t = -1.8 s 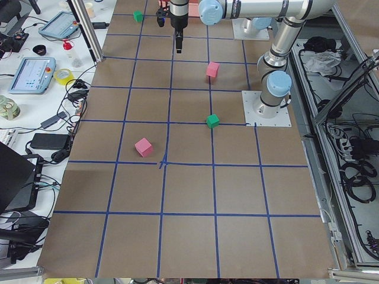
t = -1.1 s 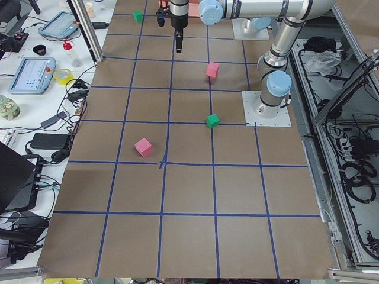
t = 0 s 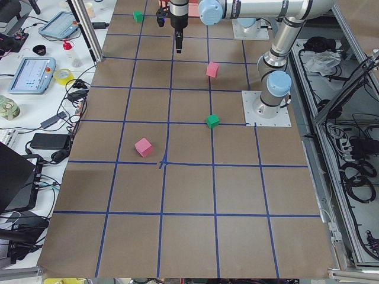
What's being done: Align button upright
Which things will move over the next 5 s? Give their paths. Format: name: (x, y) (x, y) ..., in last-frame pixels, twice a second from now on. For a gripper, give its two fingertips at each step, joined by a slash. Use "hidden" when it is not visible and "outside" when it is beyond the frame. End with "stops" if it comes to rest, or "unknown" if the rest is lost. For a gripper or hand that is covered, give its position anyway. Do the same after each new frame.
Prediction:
robot's right gripper: outside outside outside outside (180, 1)/outside (179, 3)/outside (179, 5)/outside (180, 5)/outside (182, 5)/(182, 3) stops

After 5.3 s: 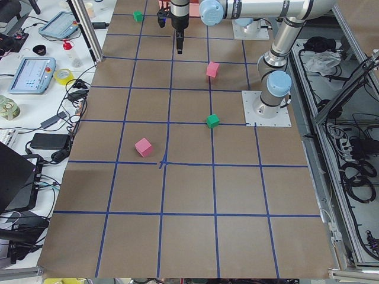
robot's right gripper: (181, 2)/(181, 2) (182, 3)/(182, 2) (179, 2)/outside (178, 3)/outside (178, 3)/outside (178, 4)/outside (179, 6)/outside (180, 8)/(181, 1) stops

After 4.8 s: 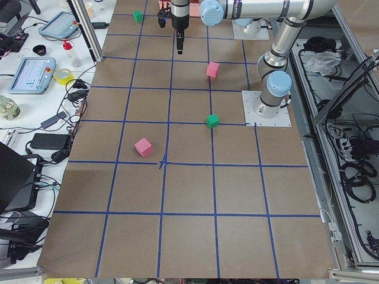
yellow-capped push button: hidden hidden hidden hidden hidden (171, 49) (171, 55) (172, 58) stops
robot's right gripper: (183, 9)/(183, 6) (182, 7)/(183, 4) outside outside (172, 18)/(172, 14) (171, 47)/(171, 43) (170, 59)/(171, 55) (172, 62)/(173, 58) (172, 61)/(173, 56) (170, 51)/(171, 43) (176, 16)/(176, 8)

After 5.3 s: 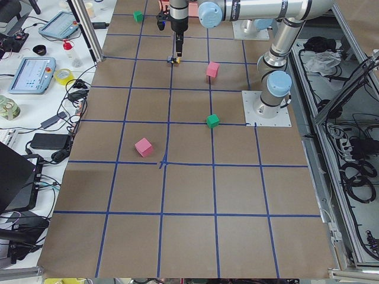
robot's left gripper: (180, 57)/(180, 45) (174, 61)/(176, 49) (172, 64)/(173, 52) (173, 65)/(174, 53) (177, 66)/(178, 55) (178, 66)/(178, 55) (177, 67)/(178, 56) (176, 67)/(177, 57) (177, 63)/(177, 59) (178, 59)/(177, 55) (182, 52)/(179, 49)
robot's right gripper: (182, 2)/outside outside outside outside outside outside stops

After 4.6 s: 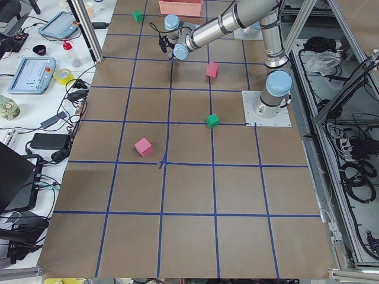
robot's left gripper: (179, 58)/(177, 54) (182, 52)/(179, 49) (180, 53)/(176, 51) (179, 50)/(174, 48) (181, 51)/(176, 49) (181, 50)/(176, 48) (182, 52)/(174, 50) (181, 53)/(170, 51) (172, 53)/(159, 48) (163, 62)/(154, 51) (167, 58)/(162, 46)

